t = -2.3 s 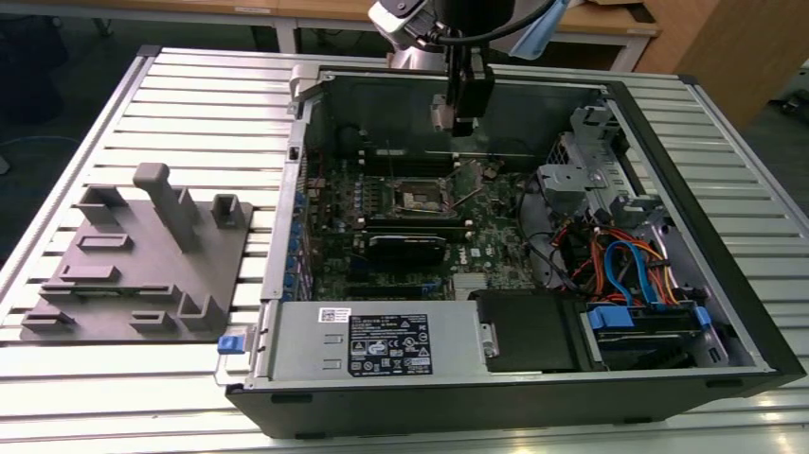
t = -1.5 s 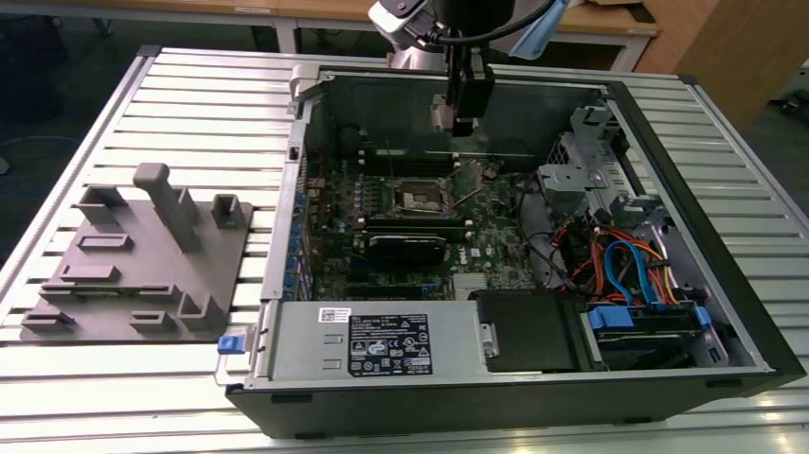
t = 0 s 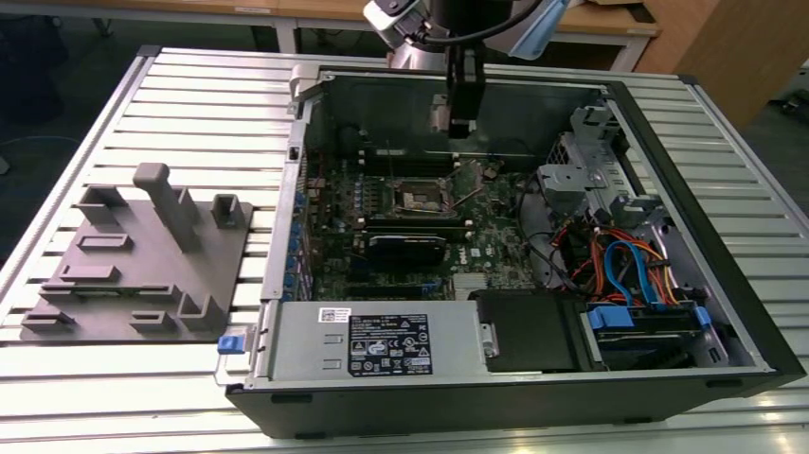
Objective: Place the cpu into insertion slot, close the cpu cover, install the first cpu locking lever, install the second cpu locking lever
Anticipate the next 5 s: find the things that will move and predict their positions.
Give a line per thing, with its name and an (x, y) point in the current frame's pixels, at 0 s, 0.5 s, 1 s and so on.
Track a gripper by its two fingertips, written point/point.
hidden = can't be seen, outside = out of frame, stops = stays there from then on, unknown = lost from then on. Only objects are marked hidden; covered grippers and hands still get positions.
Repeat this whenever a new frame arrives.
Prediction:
silver CPU chip: (454, 115) (452, 117) (451, 120) (451, 121) (451, 123) (450, 127) (449, 130) stops
gripper: (454, 146)/(453, 121) (454, 147)/(451, 123) (453, 149)/(450, 125) (453, 150)/(450, 125) (453, 151)/(449, 126) (452, 155)/(448, 130) (451, 159)/(448, 134) stops

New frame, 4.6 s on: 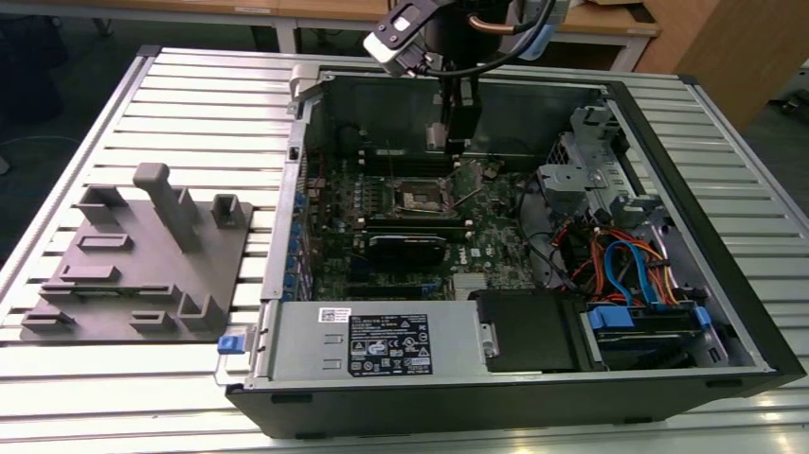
silver CPU chip: (449, 134) (447, 137) (445, 140) (443, 143) (442, 145) (442, 146) (441, 146) (441, 147) (441, 149) (439, 152) (438, 156)
gripper: (450, 161)/(447, 136) (447, 164)/(443, 139) (446, 166)/(442, 141) (444, 169)/(441, 145) (444, 171)/(440, 146) (444, 172)/(440, 147) (443, 172)/(440, 147) (443, 172)/(440, 148) (443, 174)/(439, 149) (441, 177)/(438, 152) (439, 181)/(435, 156)

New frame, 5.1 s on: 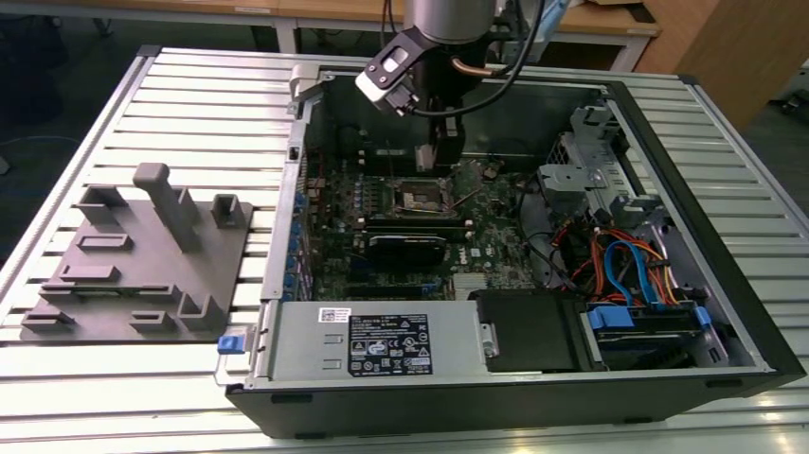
silver CPU chip: (437, 156) (436, 158) (436, 159) (435, 160) (434, 161) (434, 161) (434, 161) (433, 163) (432, 165) stops

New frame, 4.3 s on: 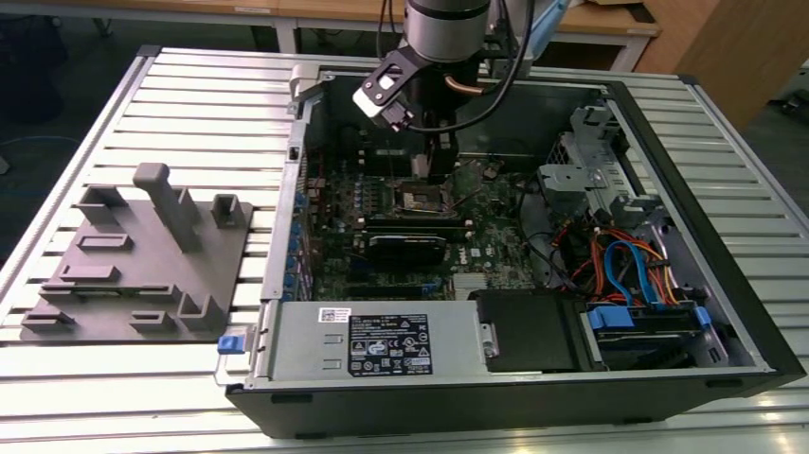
silver CPU chip: (431, 166) (430, 170) (430, 173) (429, 177) (429, 180) (428, 183) (427, 185) (426, 188) stops
gripper: (433, 189)/(430, 165) (433, 191)/(430, 167) (432, 195)/(429, 171) (432, 199)/(428, 175) (431, 202)/(427, 179) (430, 206)/(426, 182) (429, 209)/(426, 185) stops

